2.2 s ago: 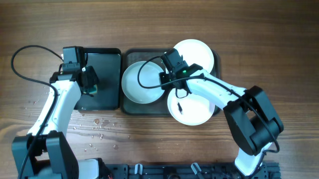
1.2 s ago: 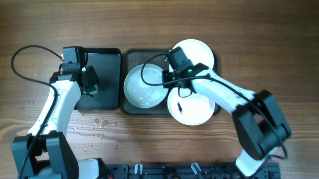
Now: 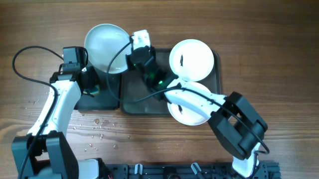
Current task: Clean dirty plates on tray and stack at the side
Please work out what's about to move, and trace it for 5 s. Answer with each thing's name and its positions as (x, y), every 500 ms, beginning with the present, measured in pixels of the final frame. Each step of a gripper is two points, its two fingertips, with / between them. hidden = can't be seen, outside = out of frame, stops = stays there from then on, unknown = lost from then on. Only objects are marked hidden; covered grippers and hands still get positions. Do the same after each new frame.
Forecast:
pale blue plate: (108, 48) (103, 38) (98, 35) (114, 45) (130, 54) (148, 62) (149, 70) stops
green and yellow sponge: (91, 83) (91, 83) (91, 83) (91, 83) (92, 83) (92, 83) (92, 83) (94, 82) (96, 80) (98, 77) (99, 77)
robot's left gripper: (88, 81)/(88, 81) (88, 81)/(88, 81) (88, 81)/(88, 81) (88, 81)/(88, 81) (89, 81)/(89, 81) (89, 80)/(89, 80) (89, 80)/(89, 80) (89, 80)/(90, 80) (98, 77)/(98, 76) stops
robot's right gripper: (132, 43)/(133, 43) (124, 27)/(124, 27) (116, 24)/(116, 24) (126, 29)/(126, 29) (171, 34)/(171, 34) (174, 52)/(174, 52) (163, 60)/(171, 60) (176, 60)/(187, 59) (202, 79)/(215, 79) (201, 93)/(214, 93) (205, 90)/(214, 89)

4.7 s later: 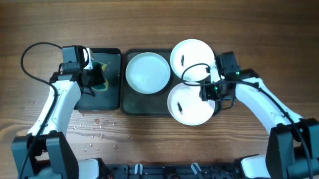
pale blue plate: (148, 73) (146, 69) (145, 65) (144, 63) stops
white plate: (191, 103) (187, 98) (182, 92) (179, 88) stops
white plate: (192, 60) (193, 56) (195, 52) (195, 48) stops
green and yellow sponge: (99, 77) (99, 77) (99, 77) (99, 76) (103, 75) (106, 77) (101, 81) stops
robot's left gripper: (99, 76)/(99, 76) (99, 76)/(99, 76) (99, 76)/(99, 76) (99, 76)/(99, 76) (98, 70)/(98, 70) (109, 78)/(109, 78) (93, 83)/(108, 79) (94, 84)/(105, 81) stops
robot's right gripper: (201, 95)/(213, 94) (207, 94)/(213, 94) (203, 88)/(203, 88) (201, 88)/(202, 88) (198, 85)/(208, 86) stops

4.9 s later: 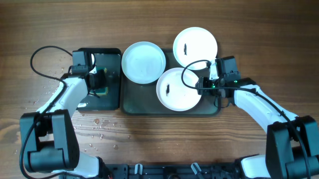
green and yellow sponge: (100, 81) (99, 82) (99, 80) (98, 79) (93, 64) (94, 64) (94, 64) (94, 64) (93, 59) (94, 62) (94, 61)
robot's left gripper: (93, 83)/(104, 80) (94, 81)/(103, 79) (99, 82)/(100, 82) (97, 78)/(97, 78) (93, 65)/(93, 65) (93, 65)/(94, 65) (93, 65)/(94, 65) (93, 65)/(94, 65) (92, 59)/(92, 59) (93, 63)/(93, 63) (93, 64)/(93, 64)
robot's right gripper: (197, 86)/(207, 87) (197, 87)/(208, 87) (197, 87)/(208, 87) (195, 87)/(209, 88) (192, 87)/(212, 88) (198, 87)/(205, 87) (199, 87)/(204, 87) (200, 87)/(202, 88) (199, 88)/(199, 88) (199, 89)/(200, 89) (200, 92)/(200, 92)

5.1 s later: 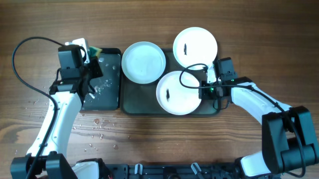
green and yellow sponge: (94, 61) (95, 64) (95, 66) (96, 69) (94, 64) (94, 62) (98, 63) (101, 64) (133, 66) (162, 76) (168, 83)
robot's left gripper: (93, 62)/(93, 62) (92, 60)/(92, 60) (95, 67)/(95, 67) (95, 70)/(95, 70) (92, 64)/(92, 64) (92, 56)/(92, 56) (99, 63)/(99, 63) (99, 66)/(99, 66) (127, 59)/(127, 59) (169, 77)/(169, 77) (168, 83)/(168, 83)

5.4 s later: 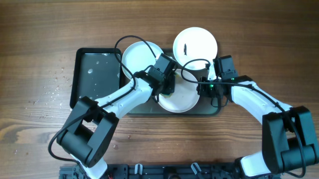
green and yellow sponge: (168, 84) (170, 84) (172, 85) (177, 87) (171, 84) (170, 89) (175, 90) (176, 91) (177, 91) (177, 91) (181, 91)
robot's left gripper: (168, 83)/(168, 83) (166, 84)/(166, 84) (173, 85)/(173, 85) (183, 84)/(183, 84) (172, 81)/(172, 81) (169, 89)/(169, 89) (177, 90)/(179, 90) (172, 87)/(186, 88) (170, 91)/(184, 92) (174, 91)/(178, 92) (180, 92)/(180, 92)

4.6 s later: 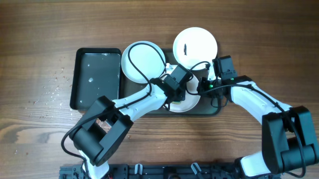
green and yellow sponge: (177, 91) (182, 91) (185, 87) (171, 80) (171, 80) (161, 70) (134, 65) (99, 72) (98, 78) (99, 76) (97, 73)
robot's left gripper: (174, 91)/(178, 92) (183, 92)/(184, 92) (187, 86)/(187, 86) (167, 77)/(167, 77) (177, 86)/(177, 86) (186, 85)/(186, 85) (126, 66)/(126, 66) (95, 73)/(95, 73) (96, 79)/(96, 79) (99, 79)/(99, 79) (95, 74)/(95, 74)
robot's right gripper: (198, 89)/(200, 90) (198, 89)/(200, 90) (198, 89)/(200, 90) (198, 89)/(200, 90) (198, 90)/(200, 90) (196, 89)/(201, 90) (195, 89)/(202, 91) (197, 90)/(200, 90) (197, 92)/(201, 92) (200, 95)/(200, 96) (207, 86)/(207, 86)

